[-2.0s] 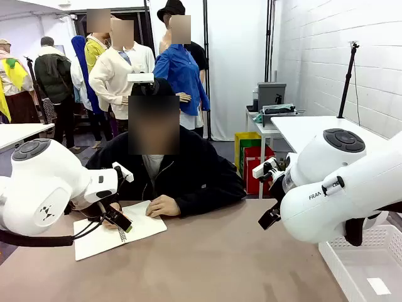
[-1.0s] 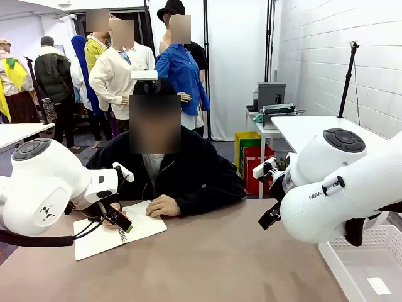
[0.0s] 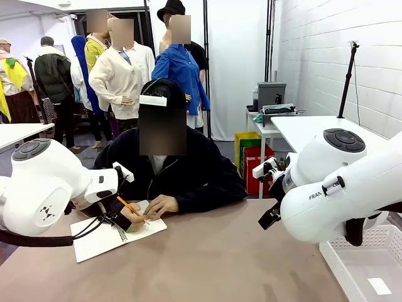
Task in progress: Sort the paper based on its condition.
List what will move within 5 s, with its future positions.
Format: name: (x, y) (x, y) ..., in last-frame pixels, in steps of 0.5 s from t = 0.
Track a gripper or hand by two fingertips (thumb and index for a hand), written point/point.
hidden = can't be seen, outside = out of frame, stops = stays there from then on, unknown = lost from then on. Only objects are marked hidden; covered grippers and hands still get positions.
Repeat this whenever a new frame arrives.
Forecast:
robot's left gripper: (140, 237)/(120, 224) (147, 221)/(125, 211) (135, 181)/(113, 174) (124, 164)/(105, 154) (121, 164)/(102, 153) (116, 164)/(98, 152) (106, 157)/(89, 145) (101, 154)/(83, 143) stops
robot's right gripper: (285, 213)/(264, 229) (262, 201)/(241, 219) (251, 173)/(229, 191) (255, 121)/(232, 137) (257, 111)/(233, 127) (260, 112)/(236, 128) (276, 110)/(252, 125) (287, 108)/(263, 121) stops

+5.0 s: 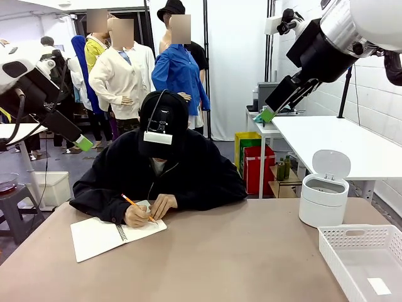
orange pencil: (139, 209) (139, 209) (139, 209) (139, 209) (134, 211) (122, 217) (112, 223) (109, 230) stops
hand on the left: (150, 213)/(148, 218) (150, 213)/(148, 218) (150, 213)/(148, 218) (149, 214)/(147, 218) (144, 216)/(141, 221) (132, 220)/(125, 228) (121, 223)/(112, 235) (113, 226)/(107, 240) (114, 228)/(110, 239) stops
hand on the right: (151, 206)/(150, 217) (151, 206)/(150, 217) (151, 206)/(150, 217) (151, 205)/(148, 216) (151, 204)/(148, 218) (153, 207)/(150, 226) (150, 213)/(148, 235) (128, 228)/(129, 246) (126, 228)/(124, 241) (132, 226)/(129, 236) (143, 222)/(146, 236)
robot's left gripper: (101, 154)/(83, 143) (101, 154)/(83, 143) (101, 147)/(82, 137) (99, 136)/(80, 127) stops
robot's right gripper: (288, 108)/(264, 120) (288, 108)/(264, 120) (284, 106)/(259, 117) (282, 101)/(258, 112) stops

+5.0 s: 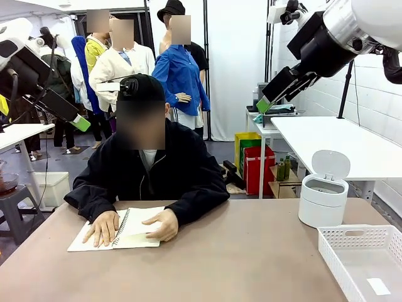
white sheet of notebook paper: (142, 222) (141, 220) (141, 214) (142, 214) (149, 211) (156, 208) (159, 203) (149, 193) (126, 191) (133, 194) (143, 196)
hand on the left: (117, 228)/(112, 241) (117, 228)/(112, 241) (117, 228)/(112, 241) (117, 227)/(112, 241) (117, 228)/(111, 241) (117, 227)/(111, 241) (120, 215)/(115, 233) (127, 185)/(133, 201) (125, 188)/(128, 195) (128, 188)/(136, 198) (127, 182)/(151, 201)
hand on the right: (143, 222)/(146, 236) (155, 216)/(150, 223) (163, 211)/(152, 220) (159, 212)/(153, 218) (170, 210)/(162, 217) (179, 208)/(169, 216) (180, 203)/(164, 212) (168, 197)/(152, 195) (145, 194)/(135, 178) (137, 191)/(119, 180) (134, 184)/(126, 184)

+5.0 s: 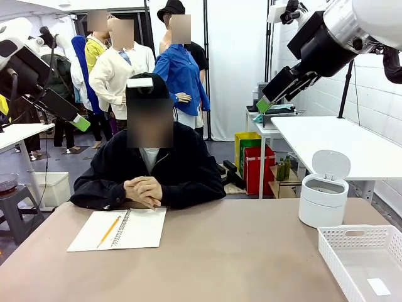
white spiral notebook: (121, 230) (121, 230) (121, 230) (121, 230) (121, 230) (121, 230) (120, 230) (116, 231) (111, 232) stops
orange pencil: (109, 232) (109, 232) (109, 232) (109, 232) (109, 232) (109, 232) (110, 229) (115, 217) (120, 205) (125, 196) (130, 204)
white sheet of notebook paper: (143, 196) (208, 196) (246, 215) (246, 215) (247, 217) (258, 229) stops
white sheet of notebook paper: (142, 228) (142, 228) (142, 228) (142, 228) (142, 228) (142, 228) (141, 228) (137, 226) (134, 225) stops
hand on the left: (127, 182)/(151, 201) (133, 181)/(157, 186) (134, 181)/(154, 184) (119, 177)/(139, 181) (120, 181)/(128, 193) (118, 194)/(121, 205) (114, 229)/(105, 235) (120, 217)/(116, 224) (126, 205)/(128, 213) (132, 197)/(138, 205) (138, 207)/(141, 213)
hand on the right: (134, 184)/(126, 184) (198, 190)/(202, 197) (234, 225)/(250, 233) (171, 193)/(171, 203) (242, 220)/(252, 221) (224, 224)/(243, 222) (160, 205)/(156, 216) (154, 206)/(149, 217) (148, 207)/(142, 219) (144, 208)/(137, 220) (147, 208)/(141, 220)
robot's right gripper: (285, 100)/(260, 110) (285, 100)/(260, 110) (285, 100)/(260, 110) (286, 108)/(261, 119) (283, 153)/(259, 163) (271, 172)/(247, 180) (269, 172)/(245, 180) (272, 176)/(248, 184) (283, 203)/(256, 208) (286, 215)/(259, 221) (275, 221)/(250, 227)

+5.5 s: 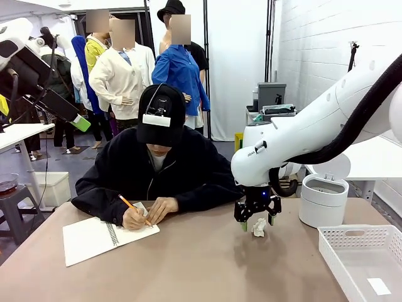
white spiral notebook: (109, 233) (109, 233) (109, 233) (109, 233) (109, 233) (109, 233) (109, 233) (109, 233) (109, 233) (109, 233) (117, 230)
orange pencil: (136, 211) (136, 211) (134, 211) (133, 209) (134, 210) (135, 210) (134, 210) (133, 211) (131, 211) (130, 211) (122, 219)
white sheet of notebook paper: (259, 228) (259, 228) (259, 228) (259, 228) (259, 227) (261, 222) (272, 199) (288, 159) (308, 155) (323, 155) (326, 171)
hand on the left: (144, 216)/(145, 221) (145, 216)/(145, 221) (143, 216)/(144, 221) (140, 213)/(142, 218) (142, 214)/(143, 219) (143, 215)/(144, 220) (142, 215)/(143, 220) (141, 215)/(141, 220) (139, 215)/(140, 220) (138, 216)/(139, 221) (126, 220)/(125, 229)
hand on the right: (150, 208)/(145, 220) (150, 208)/(145, 220) (150, 208)/(145, 220) (150, 208)/(146, 221) (150, 208)/(145, 220) (150, 208)/(145, 220) (150, 208)/(146, 220) (150, 208)/(146, 221) (150, 208)/(146, 221) (150, 208)/(146, 221) (142, 218)/(140, 232)
robot's right gripper: (270, 226)/(245, 232) (270, 226)/(246, 232) (270, 227)/(246, 233) (272, 229)/(248, 235) (269, 231)/(250, 236) (264, 231)/(255, 233) (274, 210)/(265, 212) (292, 168)/(282, 169) (313, 162)/(303, 163) (328, 164)/(317, 164) (327, 164)/(316, 164)

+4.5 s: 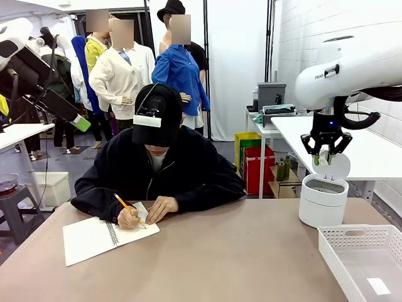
white spiral notebook: (109, 233) (117, 230) (124, 226) (128, 225) stops
orange pencil: (130, 211) (122, 219) (113, 227) (108, 231) stops
white sheet of notebook paper: (323, 155) (326, 171) (328, 186) (329, 192) stops
white sheet of notebook paper: (131, 224) (139, 224) (146, 225) (149, 224) (148, 222) (148, 219) (148, 218) (148, 217) (149, 215) (150, 211) (151, 208)
hand on the left: (138, 216)/(139, 221) (126, 220)/(125, 229) (115, 224)/(111, 237) (119, 223)/(114, 237) (126, 221)/(119, 235) stops
hand on the right: (150, 208)/(146, 221) (142, 218)/(140, 232) (135, 227)/(135, 243) (134, 225)/(132, 239) (145, 221)/(148, 230) (159, 217)/(156, 224) (163, 211)/(156, 221) (162, 213)/(152, 226) (164, 210)/(153, 222) (166, 206)/(156, 217) (168, 203)/(159, 212)
robot's right gripper: (328, 164)/(317, 164) (327, 164)/(316, 164) (338, 162)/(312, 163) (334, 162)/(304, 163) (339, 162)/(308, 162) (337, 161)/(306, 162) (317, 133)/(290, 132) (281, 120)/(264, 120) (253, 107)/(239, 106) stops

